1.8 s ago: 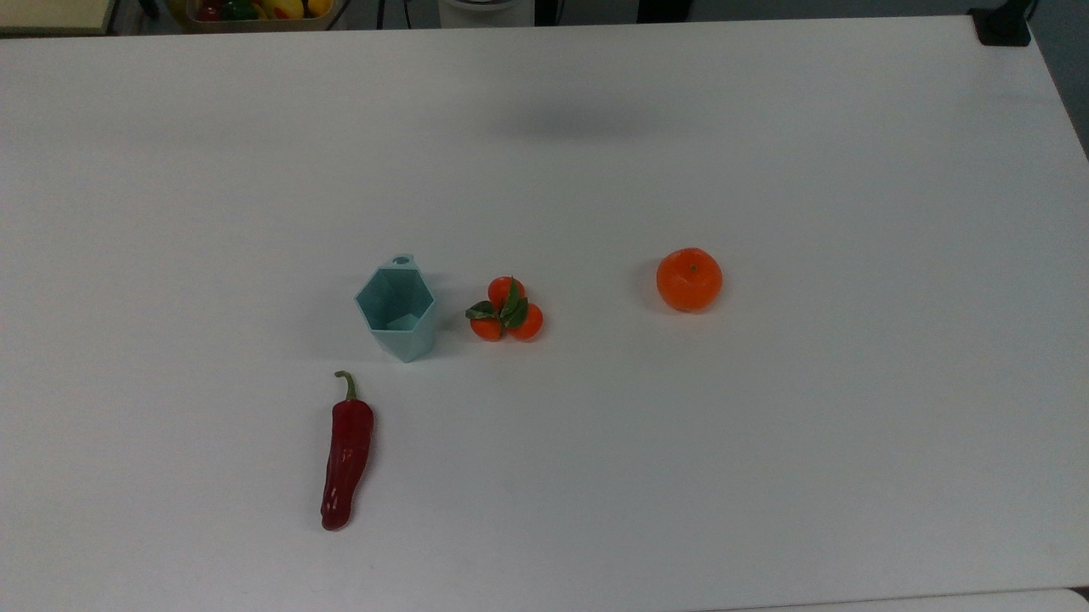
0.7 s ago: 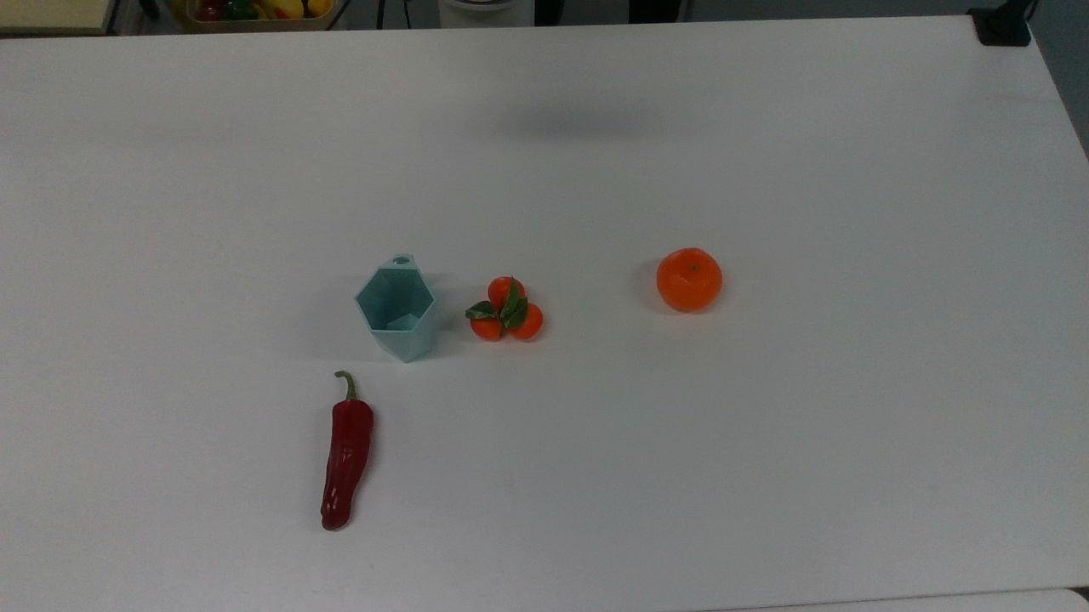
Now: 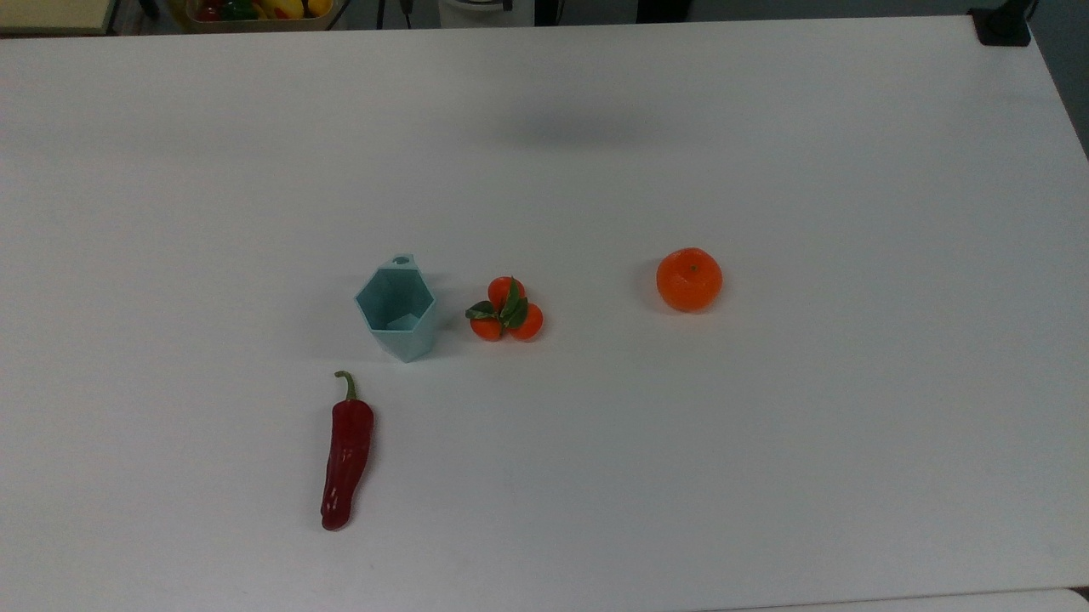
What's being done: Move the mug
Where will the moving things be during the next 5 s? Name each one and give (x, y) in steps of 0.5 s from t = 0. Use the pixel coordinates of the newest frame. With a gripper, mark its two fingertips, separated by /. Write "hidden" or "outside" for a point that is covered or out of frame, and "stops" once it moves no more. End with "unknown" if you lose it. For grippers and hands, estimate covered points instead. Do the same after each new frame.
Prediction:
gripper: (411, 7)/(502, 3) (412, 74)/(487, 73) (397, 160)/(462, 162) (374, 200)/(435, 205) (364, 228)/(421, 234) (360, 252)/(415, 256) (368, 257)/(424, 261) (387, 267)/(442, 269) (390, 279)/(434, 281) (399, 281)/(423, 282) (398, 281)/(420, 282)

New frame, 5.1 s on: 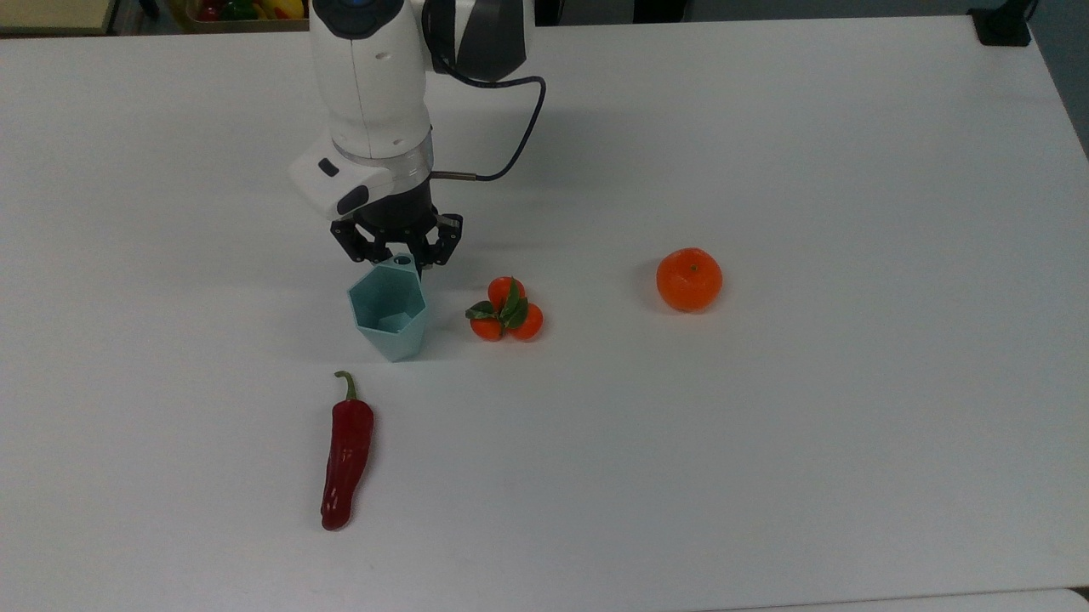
teal hexagonal mug: (391, 309) (381, 249) (381, 144) (404, 31) (429, 20) (433, 51) (432, 87) (434, 120) (435, 132) (441, 137) (442, 138)
gripper: (397, 281)/(419, 282) (387, 244)/(411, 245) (384, 114)/(410, 114) outside outside (418, 28)/(439, 23) (420, 61)/(440, 57) (423, 94)/(442, 89) (423, 109)/(442, 104) (417, 112)/(450, 104) (396, 97)/(463, 81)

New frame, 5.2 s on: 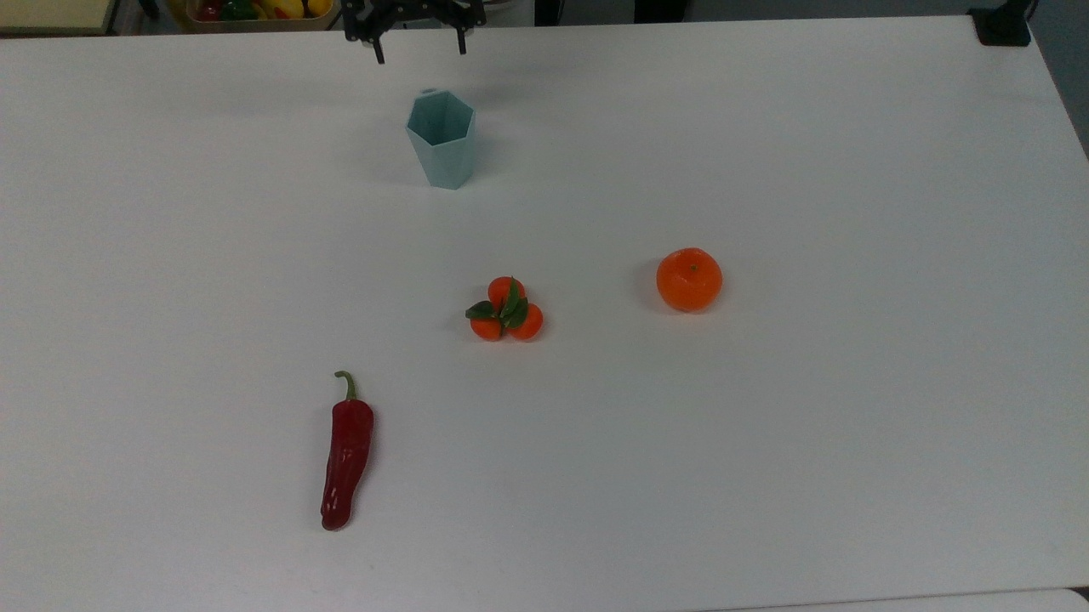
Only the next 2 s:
gripper: (386, 67)/(459, 57) outside outside outside (398, 10)/(496, 7)

